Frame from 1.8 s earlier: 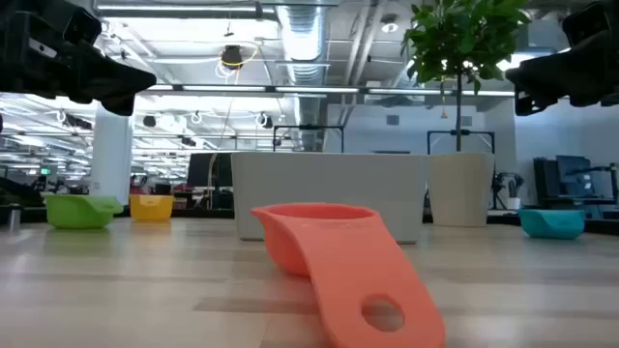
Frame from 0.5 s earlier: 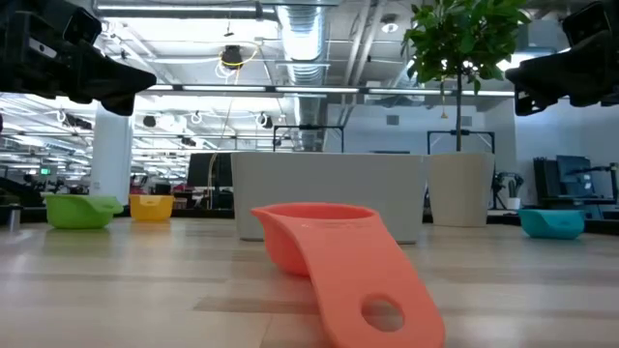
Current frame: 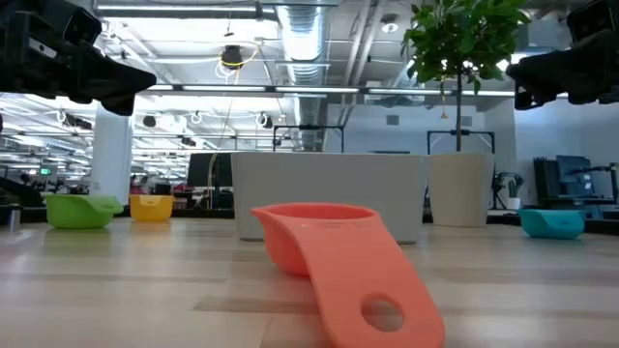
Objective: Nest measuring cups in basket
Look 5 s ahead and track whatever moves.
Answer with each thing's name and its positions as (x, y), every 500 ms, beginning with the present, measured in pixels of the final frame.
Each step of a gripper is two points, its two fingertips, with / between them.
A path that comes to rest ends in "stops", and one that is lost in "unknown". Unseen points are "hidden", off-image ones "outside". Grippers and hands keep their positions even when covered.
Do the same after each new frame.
robot's left gripper: (153, 81)/(153, 81) (163, 84)/(163, 84) (169, 74)/(169, 74) (180, 99)/(183, 94) (175, 133)/(185, 132) (157, 170)/(170, 170) (167, 173)/(180, 172) (129, 148)/(133, 141) outside (103, 154)/(112, 158) (125, 164)/(138, 168)
robot's right gripper: (521, 62)/(506, 68) (526, 9)/(510, 22) (495, 43)/(486, 55) (471, 45)/(464, 58) (449, 77)/(448, 88) (441, 114)/(444, 123) (423, 77)/(423, 88) (417, 91)/(417, 101) (419, 96)/(419, 106) (417, 100)/(418, 110) (420, 119)/(422, 129)

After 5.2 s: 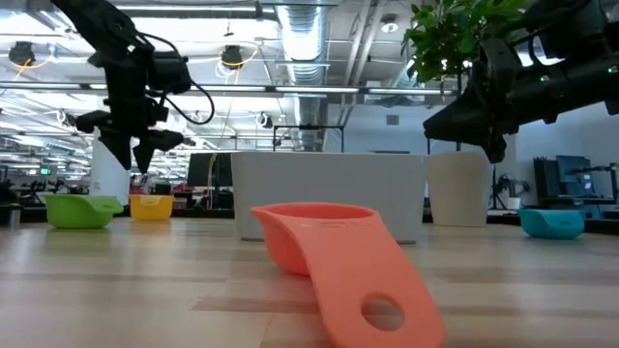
yellow measuring cup: (151, 207) (151, 207) (153, 206) (155, 181) (108, 110) (106, 100) (31, 60) hidden hidden hidden hidden
robot's left gripper: (130, 168)/(143, 172) (132, 195)/(144, 200) (131, 204)/(135, 205) (139, 177)/(140, 177) (97, 134)/(97, 134) (94, 129)/(94, 129) outside outside outside outside outside
robot's right gripper: (421, 123)/(423, 133) (423, 120)/(424, 130) (424, 122)/(425, 132) (423, 122)/(425, 132) (423, 121)/(424, 130) (441, 126)/(440, 137) (442, 117)/(440, 128) (439, 117)/(438, 129) stops

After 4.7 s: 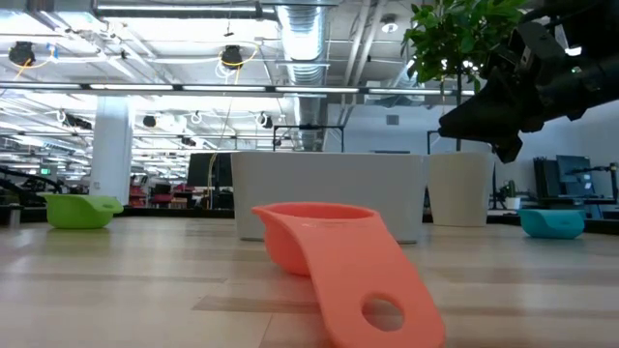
robot's left gripper: outside outside outside outside outside outside outside outside outside outside (51, 176)/(49, 176)

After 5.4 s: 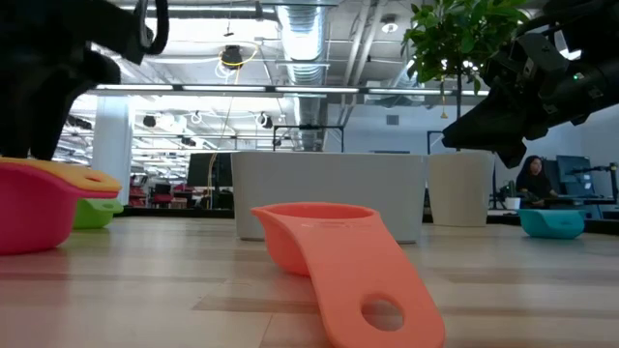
robot's left gripper: (42, 158)/(16, 161) (89, 116)/(103, 122) (146, 153)/(161, 156) (207, 141)/(220, 140) (118, 143)/(116, 129) (54, 150)/(44, 139) (15, 194)/outside (41, 158)/(41, 158) (52, 170)/(47, 170) (44, 171)/(37, 171) (43, 170)/(39, 170)
robot's right gripper: (441, 133)/(441, 142) (441, 133)/(441, 142) (439, 135)/(439, 144) (429, 136)/(431, 145) (418, 156)/(421, 164) (400, 150)/(403, 158) stops

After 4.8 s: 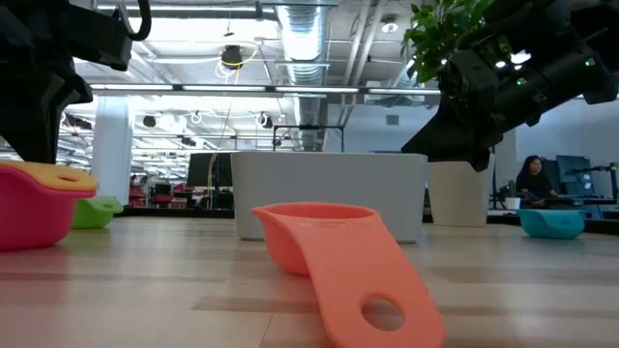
yellow measuring cup: (23, 191) (23, 191) (34, 187) (48, 147) (18, 162) (8, 113) (76, 103) (150, 132) (162, 123) (214, 106) (265, 90)
pink measuring cup: (21, 206) (21, 206) (31, 206) (66, 192) (21, 202) (17, 202) (98, 196) (145, 207) (138, 207) (135, 207) (132, 207)
robot's left gripper: (43, 170)/(40, 170) (48, 180)/(39, 181) (46, 178)/(46, 179) (71, 135)/(71, 135) (27, 178)/(27, 178) (31, 123)/(31, 123) (118, 123)/(118, 123) (160, 127)/(160, 127) (173, 118)/(173, 118) (193, 108)/(193, 107) (162, 133)/(159, 131)
robot's right gripper: (399, 151)/(402, 159) (401, 154)/(404, 162) (401, 154)/(405, 162) (402, 154)/(405, 162) (404, 154)/(406, 162) (404, 154)/(406, 162) (393, 68)/(389, 86) outside/(286, 58) (266, 52)/(264, 99) (272, 84)/(272, 86) (296, 41)/(296, 43)

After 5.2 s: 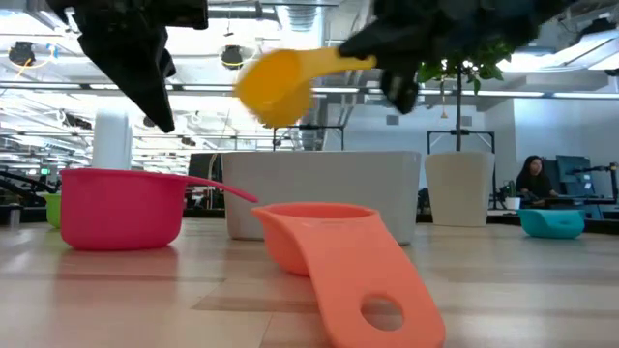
yellow measuring cup: (285, 83) (371, 114) (397, 144) (402, 149) (381, 86) (368, 67) (352, 90) (350, 84) (335, 100) (277, 148) (226, 183)
pink measuring cup: (131, 207) (131, 207) (113, 207) (81, 207) (67, 208) (62, 208) stops
robot's left gripper: (171, 132)/(169, 130) (178, 143)/(176, 141) (108, 195)/(108, 194) (28, 149)/(28, 149) (198, 92)/(198, 92) (262, 84)/(265, 84) (294, 76)/(301, 76) (325, 77)/(330, 82) (323, 79)/(323, 79) (264, 140)/(264, 140) (194, 192)/(194, 192)
robot's right gripper: (343, 50)/(343, 52) (419, 80)/(419, 81) (426, 120)/(427, 121) (434, 167)/(435, 168) (412, 91)/(413, 92) (402, 53)/(402, 54) (392, 77)/(392, 78) (394, 70)/(394, 71) (394, 75)/(392, 85) (407, 104)/(410, 119) (412, 111)/(414, 123)

